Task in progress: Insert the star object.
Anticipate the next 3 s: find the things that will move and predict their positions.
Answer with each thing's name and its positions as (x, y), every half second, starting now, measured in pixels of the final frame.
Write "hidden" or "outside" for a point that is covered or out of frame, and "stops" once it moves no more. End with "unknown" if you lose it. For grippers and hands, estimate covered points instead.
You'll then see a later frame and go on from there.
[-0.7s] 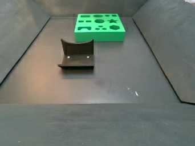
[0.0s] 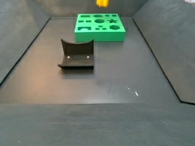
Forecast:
yellow star peg: (102, 3) (110, 10) (112, 10) (113, 10) stops

